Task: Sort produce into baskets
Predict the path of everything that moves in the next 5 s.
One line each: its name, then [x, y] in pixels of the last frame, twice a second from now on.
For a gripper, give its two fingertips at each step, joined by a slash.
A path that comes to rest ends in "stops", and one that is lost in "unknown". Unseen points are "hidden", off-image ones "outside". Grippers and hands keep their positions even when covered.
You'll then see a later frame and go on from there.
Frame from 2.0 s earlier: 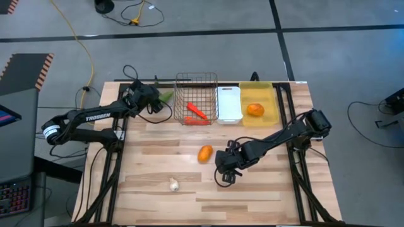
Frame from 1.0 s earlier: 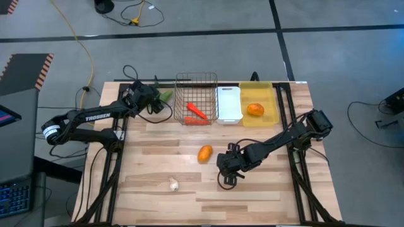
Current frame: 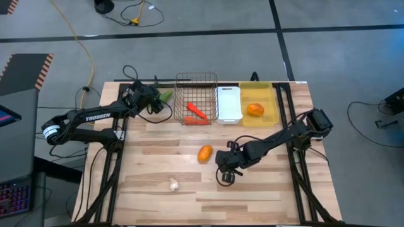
white garlic bulb: hidden hidden hidden [221, 172] [221, 172] [219, 169] [217, 163] hidden hidden hidden hidden
robot's left gripper: [152, 87]/[159, 95] [152, 87]/[159, 95] [152, 87]/[159, 95] [152, 87]/[159, 95] [152, 87]/[159, 95] [152, 86]/[159, 95] [167, 88]/[173, 98] [178, 112]/[179, 123] [180, 126]/[179, 138] [179, 136]/[178, 148] [178, 144]/[176, 157]
robot's right gripper: [222, 166]/[223, 162] [220, 166]/[221, 162] [220, 169]/[222, 161] [221, 174]/[223, 163] [222, 178]/[223, 166] [221, 177]/[222, 168] [218, 155]/[219, 147] [222, 122]/[225, 114] [227, 112]/[231, 104] [227, 112]/[232, 102] [228, 108]/[234, 99]

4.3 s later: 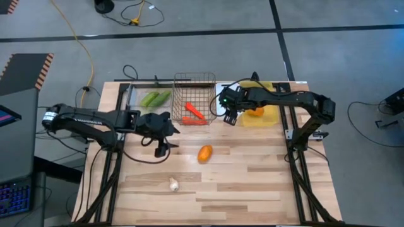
small beige garlic bulb: [174, 185] [174, 185] [174, 185] hidden hidden hidden [201, 149] [201, 147] hidden hidden hidden
robot's left gripper: [180, 133]/[179, 145] [179, 139]/[177, 151] [176, 164]/[171, 176] [178, 180]/[172, 192] [179, 180]/[174, 189] [184, 173]/[182, 179] [201, 146]/[201, 153] [205, 143]/[205, 150] [205, 143]/[205, 150] [205, 140]/[206, 152] [192, 128]/[193, 140]
robot's right gripper: [228, 111]/[231, 103] [228, 109]/[234, 100] [228, 108]/[234, 100] [226, 113]/[232, 104] [222, 126]/[227, 116] [217, 143]/[223, 134] [202, 153]/[208, 147] [197, 153]/[203, 146] [198, 152]/[202, 147] [200, 147]/[203, 143] [218, 127]/[222, 123]

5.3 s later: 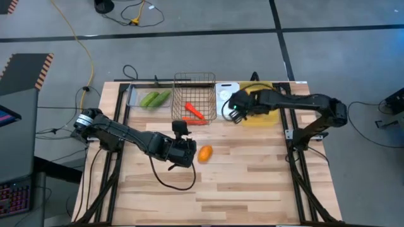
robot's left gripper: [191, 132]/[191, 144] [193, 136]/[193, 148] [194, 136]/[193, 148] [186, 132]/[186, 145] [164, 125]/[166, 138] [153, 122]/[155, 134] [152, 123]/[154, 135] [153, 123]/[154, 135] [153, 123]/[154, 135] [152, 121]/[154, 132] [156, 124]/[157, 135]
robot's right gripper: [238, 110]/[244, 106] [240, 98]/[245, 94] [232, 101]/[238, 97] [233, 107]/[240, 102] [223, 108]/[228, 100] [209, 127]/[212, 118] [200, 143]/[202, 129] [200, 152]/[200, 137] [204, 161]/[198, 144] [204, 159]/[198, 144] [207, 159]/[201, 145]

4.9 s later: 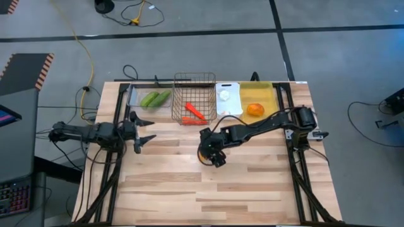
orange mango: [205, 154] [205, 153] [206, 151] [207, 151] [207, 151] hidden hidden hidden hidden [270, 106] [272, 106]
robot's right gripper: [206, 159]/[200, 145] [210, 158]/[206, 146] [209, 157]/[208, 148] [209, 158]/[209, 149] [210, 155]/[209, 145] [224, 129]/[226, 119] [250, 105]/[256, 97] [255, 99]/[262, 92] [266, 108]/[271, 100] stops

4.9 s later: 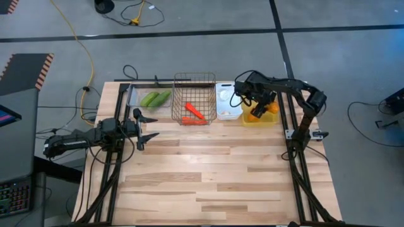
orange mango: [271, 106] [272, 106] [273, 106] [271, 111] [269, 114] stops
robot's right gripper: [269, 109]/[274, 102] [269, 107]/[275, 100] [269, 109]/[276, 101] [262, 106]/[274, 97] [254, 108]/[262, 101] [247, 121]/[249, 116] [250, 125]/[251, 125] [253, 130]/[253, 130] [251, 132]/[251, 131] [250, 131]/[250, 130] [252, 129]/[252, 128]

